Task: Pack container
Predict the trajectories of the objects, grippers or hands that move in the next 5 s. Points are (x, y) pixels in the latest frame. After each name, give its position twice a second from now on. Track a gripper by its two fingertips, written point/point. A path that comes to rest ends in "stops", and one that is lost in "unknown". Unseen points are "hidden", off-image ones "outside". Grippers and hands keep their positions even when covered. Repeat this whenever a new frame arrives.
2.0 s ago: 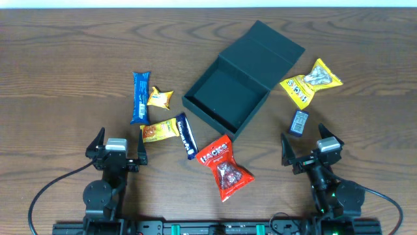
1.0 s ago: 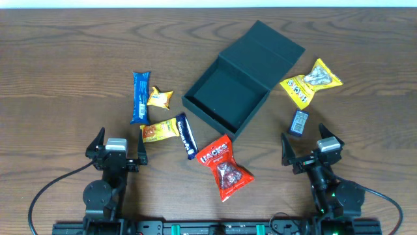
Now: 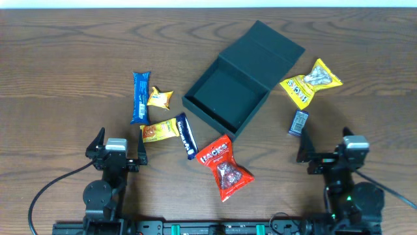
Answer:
yellow candy bag: (311, 83) (311, 83) (311, 83) (311, 83) (311, 83) (311, 83) (310, 84) (312, 90) (314, 100) (305, 106) (278, 130)
robot's right gripper: (305, 128)/(343, 127) (313, 96)/(349, 104) (289, 80)/(319, 87) (316, 71)/(335, 95) (312, 73)/(326, 94) (311, 80)/(321, 95) (315, 84)/(318, 87) (316, 91)/(316, 91) (328, 84)/(328, 84) (305, 102)/(305, 102) (282, 125)/(282, 125)

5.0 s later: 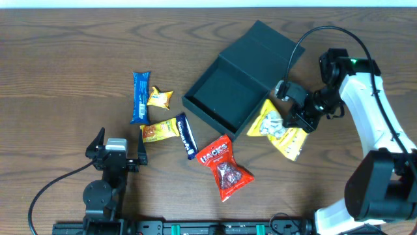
yellow candy bag: (278, 130) (271, 137) (271, 139) (270, 141) (270, 141) (270, 141) (270, 141) (270, 141) (269, 142) (269, 142) (273, 136)
robot's right gripper: (282, 125)/(282, 125) (277, 133)/(277, 133) (274, 135)/(275, 133) (275, 93)/(280, 93) (289, 100)/(313, 124) (284, 129)/(281, 153) (282, 124)/(274, 146) (273, 126)/(267, 144) (272, 135)/(271, 141) (272, 138)/(272, 138) (275, 135)/(275, 135)

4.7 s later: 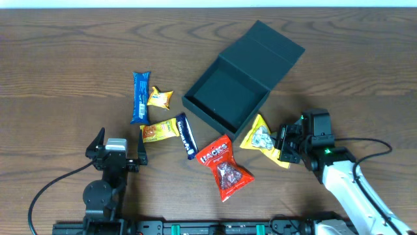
yellow candy bag: (269, 142) (276, 131) (289, 107) (261, 92) (248, 95) (246, 98) (244, 101) (244, 104) (244, 107) stops
robot's right gripper: (272, 137)/(272, 137) (278, 129)/(278, 129) (292, 106)/(292, 106) (260, 92)/(260, 92) (248, 93)/(248, 93) (236, 96)/(236, 96) (243, 99)/(243, 99) (244, 107)/(244, 107) (240, 108)/(244, 110) (239, 100)/(241, 101) (244, 101)/(244, 101)

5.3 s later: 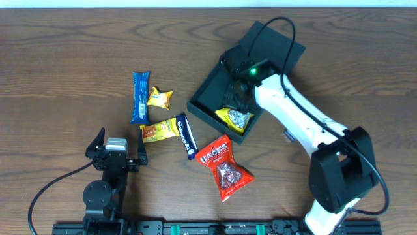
red Hacks candy bag: (225, 168) (225, 168) (225, 168) (225, 168) (225, 168) (225, 168) (225, 168) (225, 168) (223, 169) (221, 170) (209, 165)
robot's right gripper: (238, 106)/(238, 106) (239, 107)/(239, 107) (236, 106)/(236, 106) (236, 107)/(236, 107) (240, 111)/(240, 111) (228, 141)/(228, 141) (219, 175)/(234, 162) (214, 178)/(229, 163) (214, 176)/(226, 164) (219, 170)/(220, 169) (207, 167)/(207, 167)

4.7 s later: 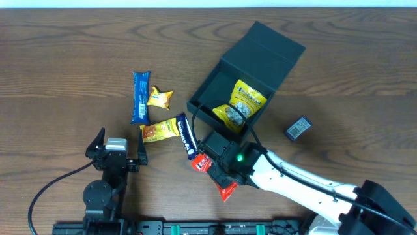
red Hacks candy bag: (221, 170) (199, 161) (198, 137) (205, 111) (212, 94) (212, 92) (208, 90) stops
robot's right gripper: (219, 170)/(219, 169) (197, 160)/(197, 160) (195, 138)/(195, 138) (212, 106)/(212, 106) (219, 91)/(219, 91) (221, 88)/(221, 88) (214, 90)/(214, 90) (214, 93)/(219, 97) (220, 87)/(220, 87) (220, 94)/(220, 94) (216, 98)/(216, 98)

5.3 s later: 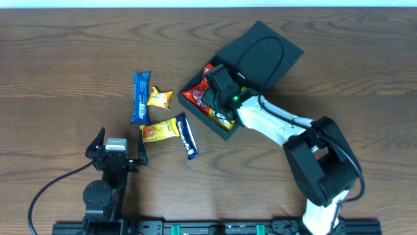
yellow candy bag: (229, 105) (229, 105) (229, 105) (229, 105) (229, 105) (229, 105) (229, 105) (229, 105) (234, 106) (243, 110) (245, 110)
red Hacks candy bag: (203, 89) (203, 89) (203, 89) (203, 89) (203, 89) (203, 89) (204, 89) (204, 89) (209, 91) (219, 96) (221, 97)
robot's right gripper: (212, 99)/(212, 99) (210, 99)/(210, 99) (210, 90)/(210, 90) (209, 87)/(209, 87) (207, 92)/(207, 92) (205, 93)/(205, 93) (213, 95)/(213, 95) (227, 111)/(227, 111) (241, 115)/(241, 115) (268, 100)/(268, 100) (266, 90)/(266, 90)

